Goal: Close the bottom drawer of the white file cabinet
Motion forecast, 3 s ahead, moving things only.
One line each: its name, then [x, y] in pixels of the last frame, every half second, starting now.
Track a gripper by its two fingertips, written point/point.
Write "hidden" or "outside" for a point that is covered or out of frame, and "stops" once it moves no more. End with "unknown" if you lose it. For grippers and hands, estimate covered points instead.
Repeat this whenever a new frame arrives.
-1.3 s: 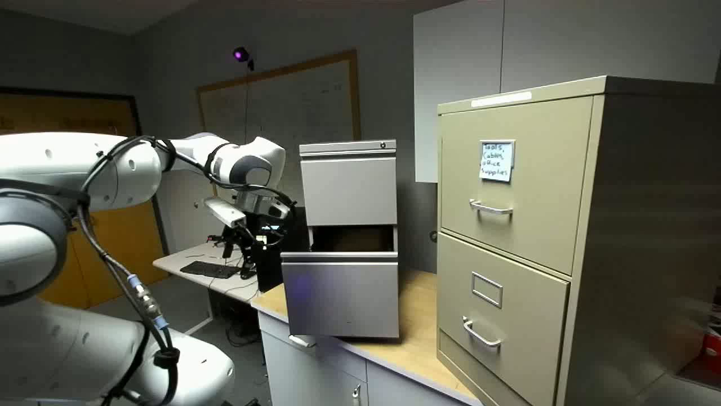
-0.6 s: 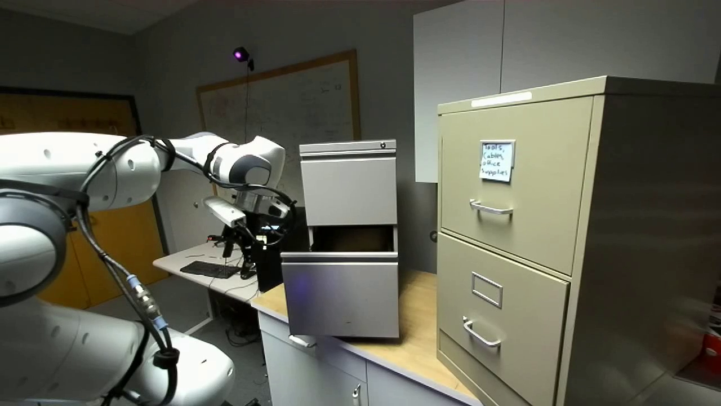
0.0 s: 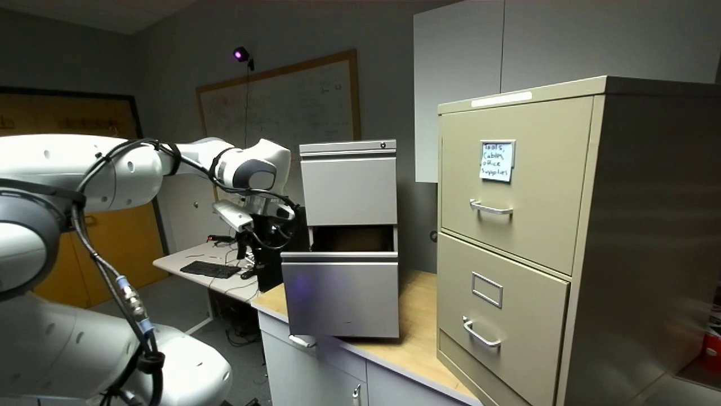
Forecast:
white file cabinet drawer: [342, 289] [342, 289] [342, 289] [343, 287] [346, 282] [350, 273] [353, 264]
gripper: [256, 274]/[242, 259] [284, 275]/[279, 268] [311, 270]/[311, 270] [319, 261]/[319, 261] [322, 254]/[322, 254] [327, 245]/[327, 245] [332, 235]/[332, 235]

